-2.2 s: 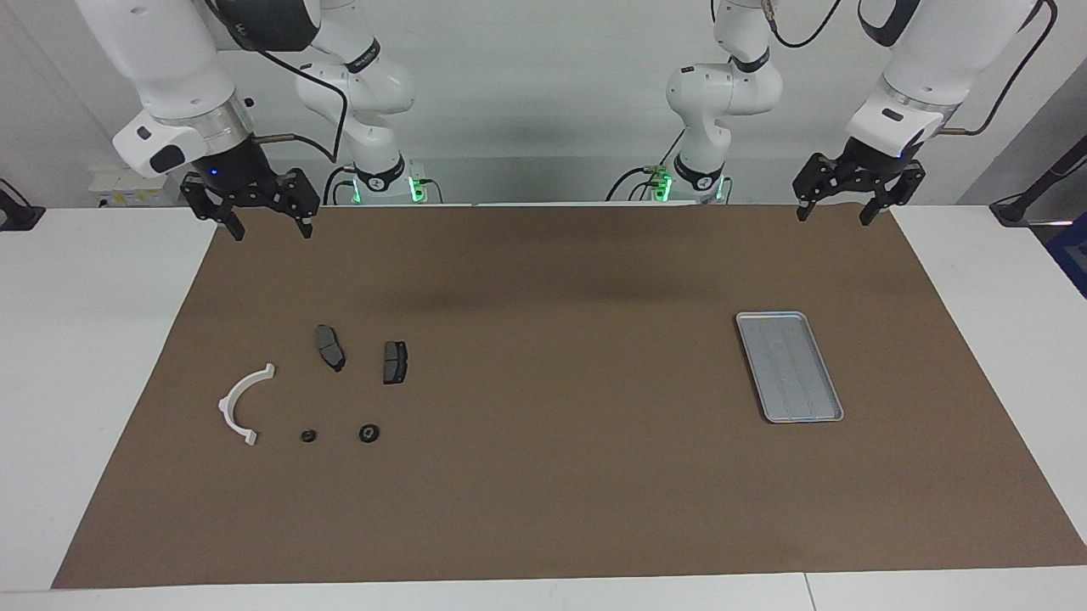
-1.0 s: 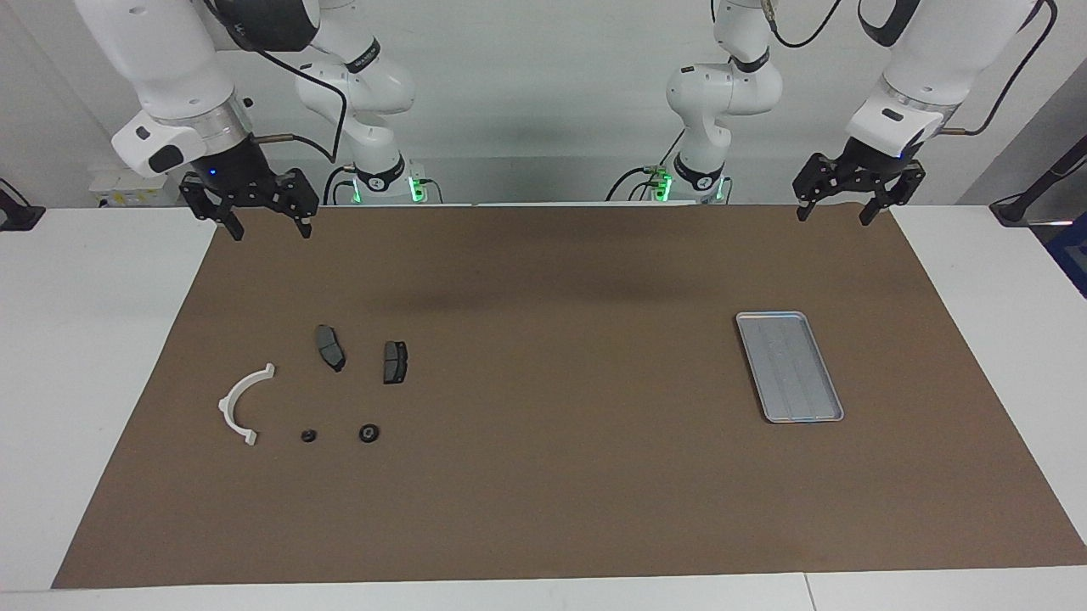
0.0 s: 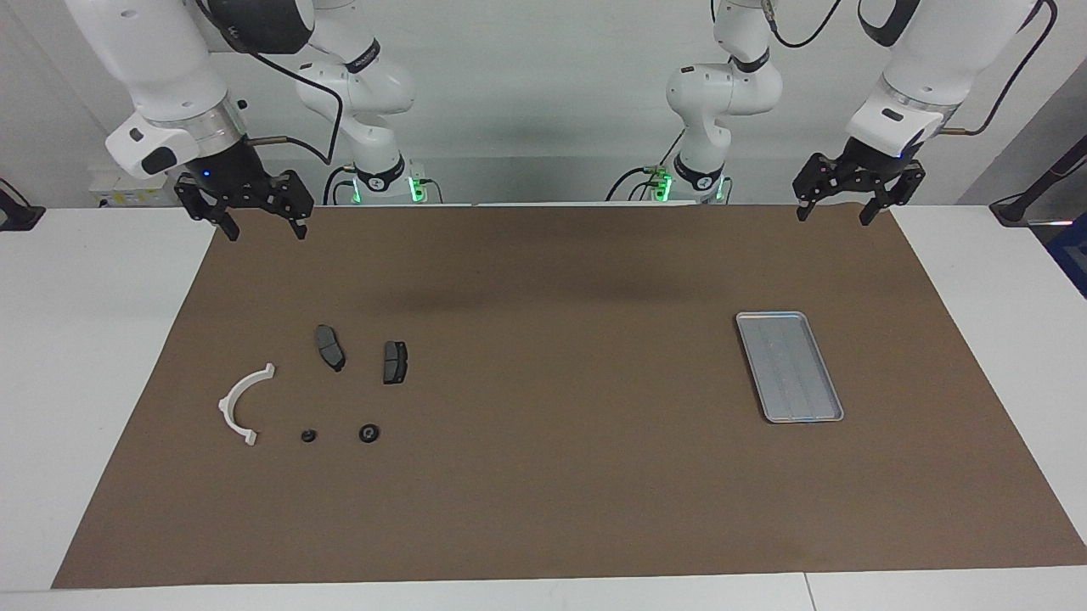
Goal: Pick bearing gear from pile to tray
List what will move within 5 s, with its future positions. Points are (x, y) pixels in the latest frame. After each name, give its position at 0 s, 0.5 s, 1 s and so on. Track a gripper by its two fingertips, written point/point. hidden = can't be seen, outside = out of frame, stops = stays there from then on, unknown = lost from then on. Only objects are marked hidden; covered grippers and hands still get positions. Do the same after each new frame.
robot's right gripper: (237, 236)/(300, 234) (231, 237)/(293, 236) (228, 239)/(290, 239) (214, 241)/(276, 243) (226, 248)/(287, 248) (230, 245)/(291, 246) (251, 270)/(309, 273) (270, 304)/(325, 308) (309, 345)/(360, 354) (323, 373)/(370, 386) (338, 398)/(381, 416)

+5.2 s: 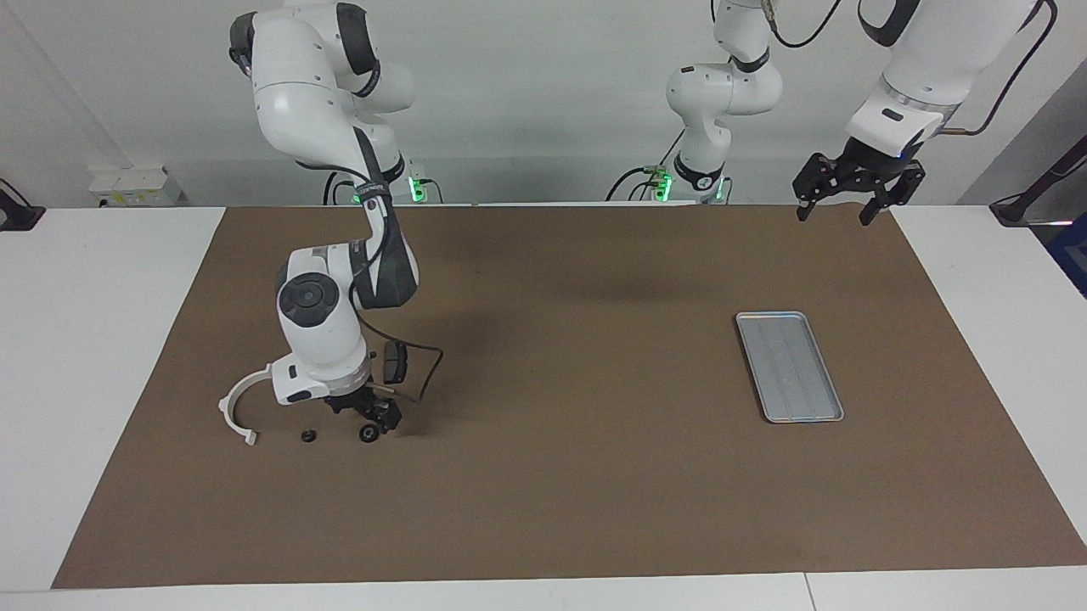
larger black bearing gear: (369, 433) (369, 433) (369, 433) (369, 433) (369, 433) (369, 433) (370, 434) (365, 427) (352, 400) (348, 348) (409, 297)
robot's right gripper: (341, 410)/(384, 429) (342, 423)/(385, 442) (342, 425)/(384, 443) (346, 425)/(388, 443) (352, 429)/(388, 445) (359, 434)/(381, 444) (362, 436)/(377, 443) (358, 435)/(374, 441) (339, 399)/(358, 404) (332, 334)/(353, 339) (394, 296)/(414, 301)

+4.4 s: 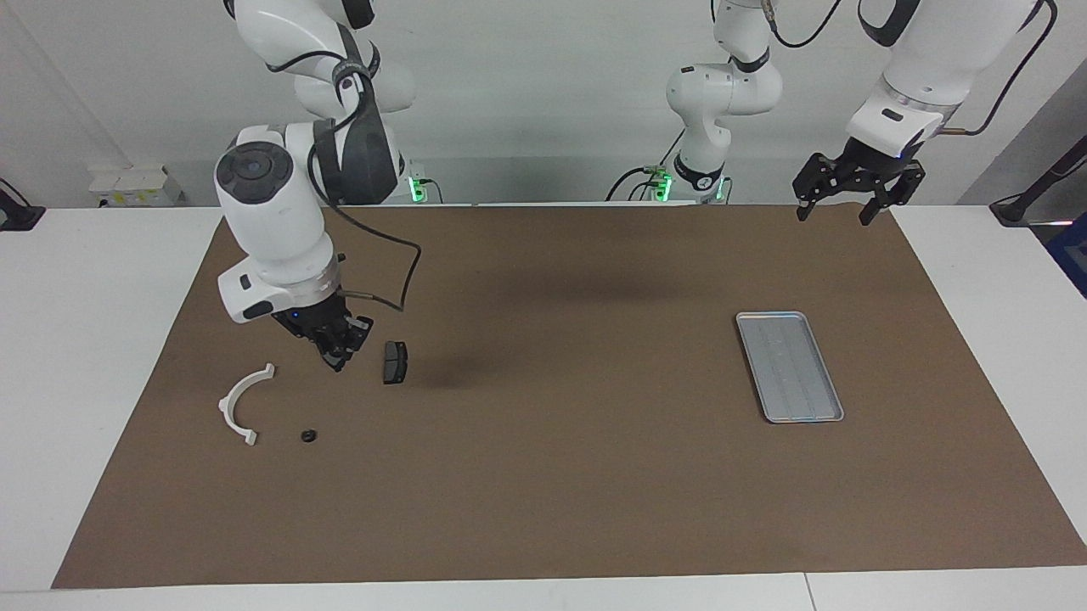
larger black bearing gear: (338, 358) (394, 302) (476, 277) (526, 287) (547, 315) (557, 336) (566, 350) stops
robot's left gripper: (805, 216)/(863, 219) (805, 216)/(863, 219) (805, 218)/(864, 221) (808, 219)/(867, 222) (810, 221)/(869, 225) (802, 222)/(862, 225) (797, 223)/(858, 227) (792, 233)/(853, 238) (806, 239)/(869, 243) (815, 236)/(878, 239) (812, 230)/(872, 232)
robot's right gripper: (328, 345)/(349, 350) (380, 300)/(401, 305) (462, 274)/(481, 281) (513, 282)/(530, 289) (535, 317)/(551, 323) (545, 337)/(561, 343) (554, 352)/(569, 357) (555, 358)/(571, 363) (555, 360)/(570, 365) (531, 356)/(567, 374) (438, 352)/(484, 375)

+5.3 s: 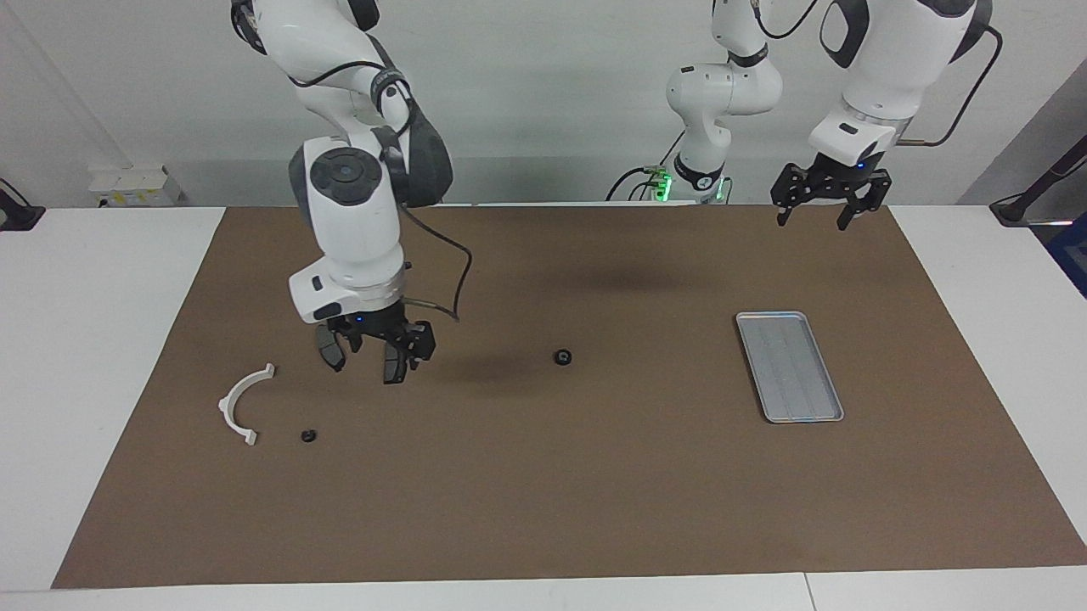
robot's left gripper: (785, 222)/(841, 225) (679, 254)/(731, 254) (610, 318)/(656, 313) (576, 347)/(621, 338) (562, 355)/(607, 345) (543, 348)/(588, 340) (539, 354)/(583, 346) (539, 359)/(583, 351) (539, 361)/(583, 353) (539, 361)/(582, 353) (546, 363)/(574, 358)
robot's right gripper: (359, 349)/(412, 365) (292, 358)/(342, 369) (293, 387)/(340, 396) (289, 413)/(330, 419) (290, 433)/(329, 439) (295, 437)/(330, 443) (294, 438)/(329, 444) (290, 438)/(324, 445) (295, 440)/(321, 445) stops

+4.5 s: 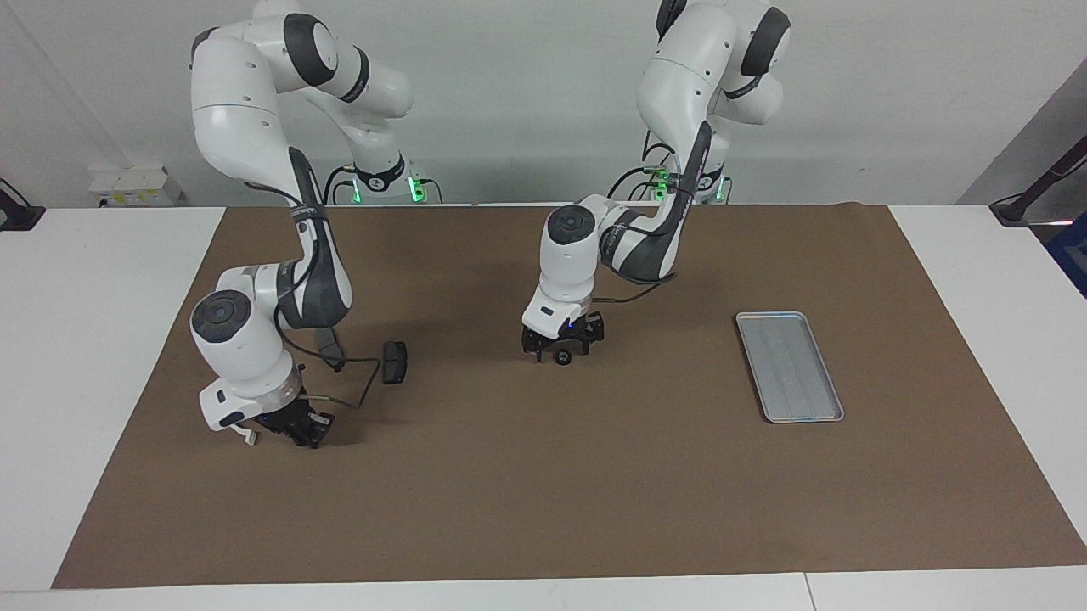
larger black bearing gear: (562, 356) (562, 357) (564, 358) (630, 346) (778, 305) (835, 304) (808, 316) (795, 323) (787, 329) (781, 335) (778, 337)
smaller black bearing gear: (307, 438) (298, 428) (289, 417) (300, 375) (383, 341) (492, 313) (534, 322) (553, 342) (556, 352) stops
robot's left gripper: (539, 361)/(582, 353) (545, 363)/(575, 358) (555, 366)/(571, 363) (613, 356)/(630, 352) (794, 301)/(815, 300) (825, 308)/(844, 310) (800, 320)/(818, 322) (785, 327)/(802, 328) (777, 331)/(794, 333) (773, 338)/(790, 339) (771, 341)/(788, 342)
robot's right gripper: (302, 442)/(314, 444) (302, 441)/(313, 443) (282, 421)/(296, 422) (286, 375)/(301, 376) (386, 340)/(400, 343) (487, 309)/(499, 313) (526, 325)/(538, 330) (547, 346)/(558, 350) (549, 354)/(560, 358) stops

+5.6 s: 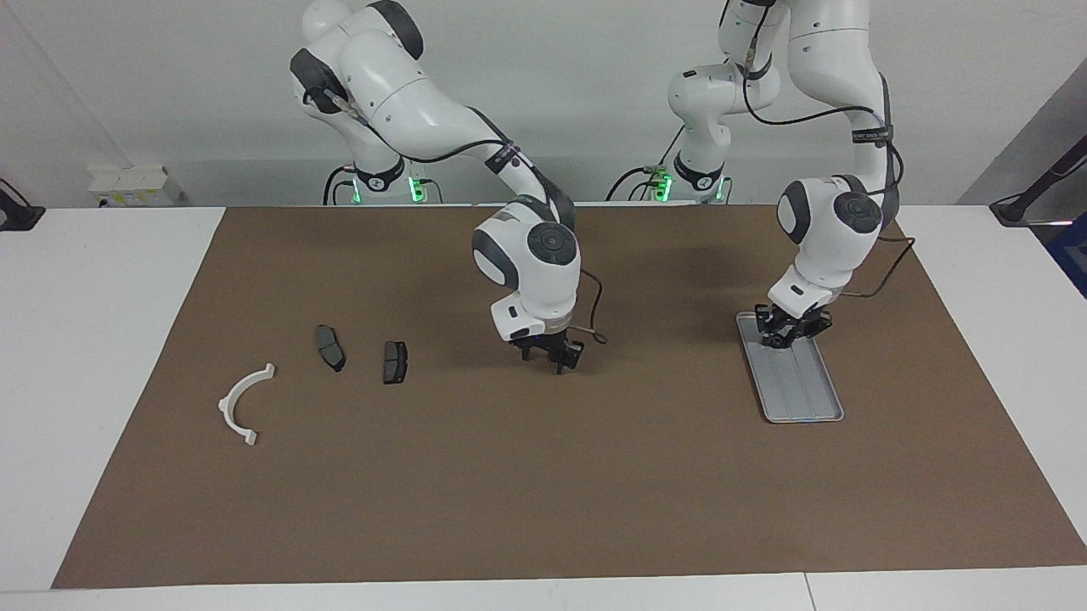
robot's left gripper: (768, 344)/(787, 345) (764, 329)/(809, 334) (739, 325)/(786, 325) (646, 314)/(693, 306) (571, 312)/(619, 302) (542, 351)/(587, 341) (542, 365)/(586, 356) (544, 367)/(588, 359) (539, 362)/(583, 355) (535, 359)/(579, 353) (532, 356)/(576, 349)
robot's right gripper: (527, 359)/(558, 371) (486, 364)/(529, 383) (398, 359)/(451, 374) (314, 345)/(373, 352) (277, 333)/(339, 336) (269, 331)/(332, 333) (265, 330)/(329, 331) (258, 326)/(322, 326) (251, 325)/(315, 326) (248, 304)/(313, 304) (259, 285)/(322, 282)

